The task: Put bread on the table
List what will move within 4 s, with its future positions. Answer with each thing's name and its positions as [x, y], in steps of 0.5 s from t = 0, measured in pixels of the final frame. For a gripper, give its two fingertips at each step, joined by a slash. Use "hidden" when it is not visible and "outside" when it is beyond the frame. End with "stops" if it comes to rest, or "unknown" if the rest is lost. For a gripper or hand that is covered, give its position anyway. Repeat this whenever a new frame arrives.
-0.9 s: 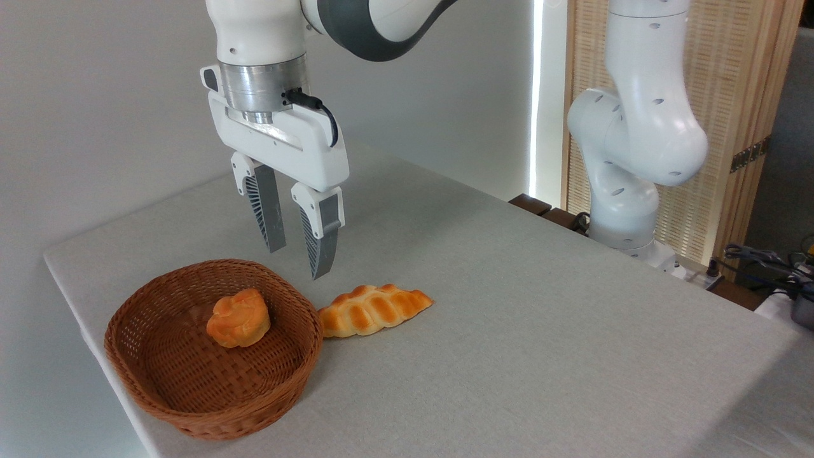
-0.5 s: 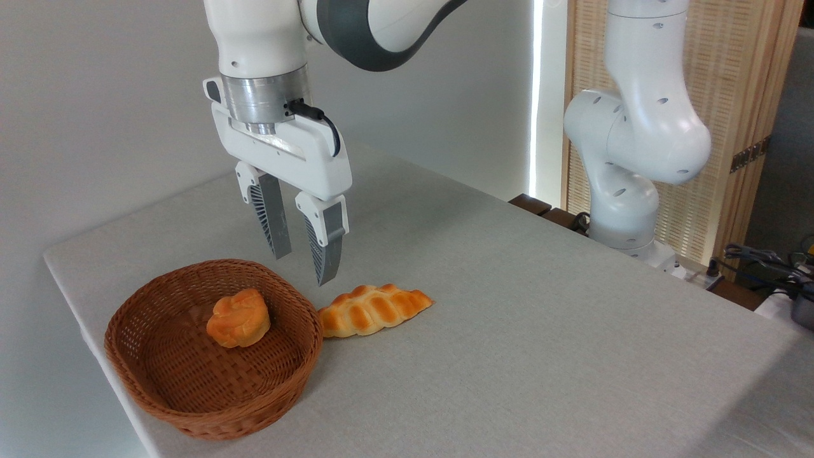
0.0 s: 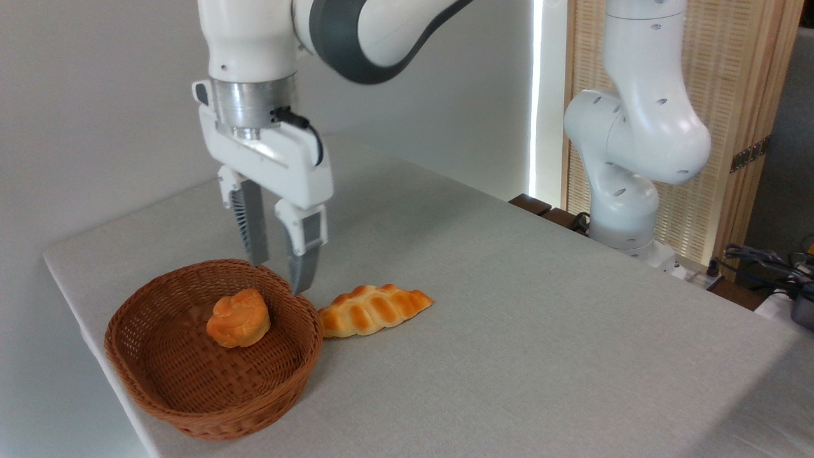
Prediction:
small round bread roll: [239, 318] [239, 318] [239, 318] [237, 310] [237, 312] [218, 295] [270, 261] [293, 260] [316, 259]
robot gripper: [258, 263]/[299, 293] [220, 282]/[254, 314] [225, 309]/[254, 337] [224, 309]/[252, 337] [224, 310]/[244, 331] [203, 293]/[225, 316] [256, 258]/[280, 277] [281, 258]/[304, 277] [305, 257]/[328, 277]

